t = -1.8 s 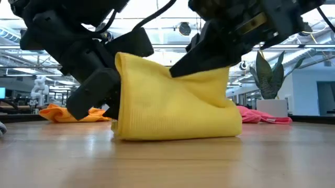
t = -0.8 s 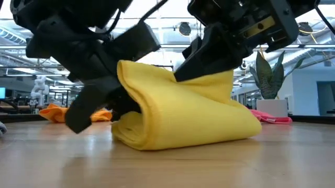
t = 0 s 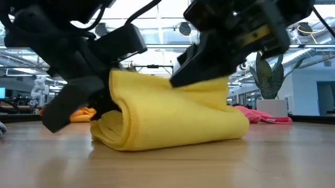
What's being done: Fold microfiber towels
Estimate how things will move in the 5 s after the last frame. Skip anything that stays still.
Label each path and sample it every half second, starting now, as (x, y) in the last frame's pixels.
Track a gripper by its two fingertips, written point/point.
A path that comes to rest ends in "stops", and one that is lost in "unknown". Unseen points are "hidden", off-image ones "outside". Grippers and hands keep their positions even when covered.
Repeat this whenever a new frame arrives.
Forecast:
yellow microfiber towel: (169, 115) (165, 116) (162, 118) (159, 120) (161, 121) (160, 124) (156, 123) (153, 123) (152, 123) (160, 122) (161, 116)
robot's left gripper: (151, 135)/(150, 135) (161, 112)/(160, 113) (139, 52)/(139, 52) (132, 33)/(132, 33) (148, 83)/(148, 83) (126, 125)/(126, 126) (135, 101)/(135, 101) (122, 123)/(122, 123) (117, 87)/(117, 87) (114, 124)/(113, 124) (129, 94)/(129, 94)
robot's right gripper: (171, 84)/(170, 84) (163, 93)/(163, 93) (158, 91)/(158, 91) (152, 82)/(148, 85) (170, 50)/(164, 59) (186, 99)/(185, 100) (186, 98)/(185, 100) (190, 76)/(188, 78) (165, 90)/(164, 93) (196, 124)/(196, 124) (190, 95)/(190, 95)

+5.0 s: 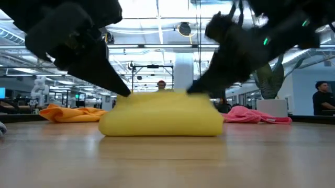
yellow microfiber towel: (161, 116) (161, 120) (158, 120) (171, 121) (174, 121) (176, 121) (183, 120) (180, 119) (177, 119) (177, 120) (174, 119)
robot's left gripper: (129, 94)/(129, 94) (126, 117)/(126, 118) (110, 128)/(110, 128) (126, 125)/(126, 126) (131, 102)/(131, 102) (176, 109)/(176, 109) (188, 88)/(189, 87) (172, 109)/(172, 109) (174, 114)/(174, 114) (175, 114)/(175, 114) (173, 94)/(173, 93)
robot's right gripper: (190, 95)/(190, 95) (189, 109)/(190, 109) (187, 103)/(190, 104) (208, 123)/(207, 124) (222, 91)/(219, 92) (225, 99)/(220, 99) (233, 109)/(220, 100) (220, 122)/(204, 99) (216, 145)/(198, 125) (226, 149)/(207, 130) (212, 141)/(202, 131)

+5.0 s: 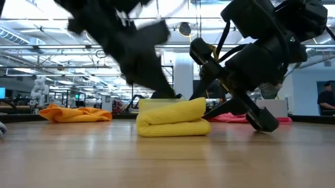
yellow microfiber towel: (174, 119) (171, 116) (178, 118) (178, 118) (172, 112) (172, 95) (173, 54) (167, 75) (164, 96) (169, 104) (176, 108)
translucent yellow bin: (170, 111) (170, 111) (170, 111) (170, 111) (170, 111) (170, 111) (170, 111) (171, 111) (175, 111) (179, 111) (183, 111)
robot's left gripper: (173, 94)/(173, 93) (136, 63)/(136, 63) (145, 68)/(145, 68) (165, 107)/(165, 107) (160, 127)/(160, 127) (140, 108)/(140, 108) (118, 90)/(118, 90) (133, 91)/(133, 91) (142, 89)/(142, 90) stops
robot's right gripper: (212, 141)/(202, 131) (193, 122)/(192, 121) (198, 120)/(196, 118) (216, 131)/(196, 112) (190, 135)/(178, 121) (191, 117)/(190, 115) (173, 47)/(173, 46) (167, 75)/(167, 75) (162, 97)/(162, 97) (168, 107)/(166, 103) (177, 98)/(171, 91)

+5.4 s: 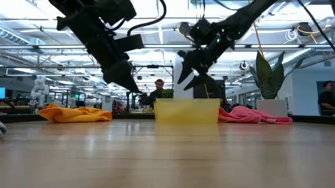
translucent yellow bin: (187, 111) (187, 111) (183, 111) (180, 111) (180, 111) (181, 111) (184, 111) stops
robot's left gripper: (138, 92)/(138, 92) (140, 91)/(140, 91) (147, 103)/(147, 104) (149, 111)/(149, 111) (149, 111)/(149, 111) (152, 110)/(152, 110) (153, 110)/(153, 110) (145, 91)/(145, 91) (161, 58)/(161, 58) (162, 28)/(162, 28) (159, 29)/(159, 28)
robot's right gripper: (185, 87)/(180, 82) (182, 100)/(182, 100) (175, 116)/(175, 116) (166, 110)/(166, 110) (176, 91)/(176, 91) (176, 112)/(176, 112) (174, 104)/(174, 104) (188, 71)/(188, 71) (234, 43)/(234, 43) outside outside

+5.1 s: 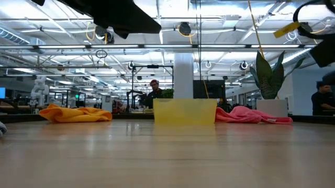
teal microfiber towel: hidden (261, 88) (219, 76) (201, 53) (224, 65) (260, 104) (264, 124) (264, 127) stops
robot's left gripper: (160, 28)/(159, 27) outside outside outside outside outside outside outside outside stops
robot's right gripper: outside outside outside outside outside (317, 76)/(311, 80) (332, 42)/(310, 64) (242, 104)/(235, 100) (230, 117)/(224, 109) (228, 105)/(228, 104) (232, 112)/(229, 111)

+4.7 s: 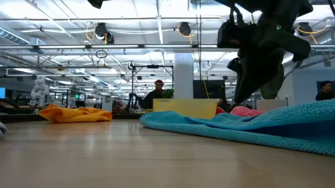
teal microfiber towel: (264, 127) (264, 127) (255, 117) (246, 108) (237, 98) (231, 96) (225, 94) (209, 133) (209, 134) (206, 137) (202, 139)
robot's left gripper: outside outside outside outside (181, 5)/(181, 5) (191, 29)/(190, 21) (178, 19)/(182, 12) (170, 71)/(173, 69) (142, 109)/(143, 105) (148, 117)/(150, 115) (166, 113)/(167, 111)
robot's right gripper: (238, 100)/(238, 100) (238, 119)/(232, 114) (248, 122)/(246, 119) (226, 78)/(225, 78) (211, 24)/(211, 24) (219, 25)/(219, 25) outside (270, 71)/(268, 72) (276, 75)/(268, 79) (276, 74)/(268, 79) (274, 74)/(266, 78)

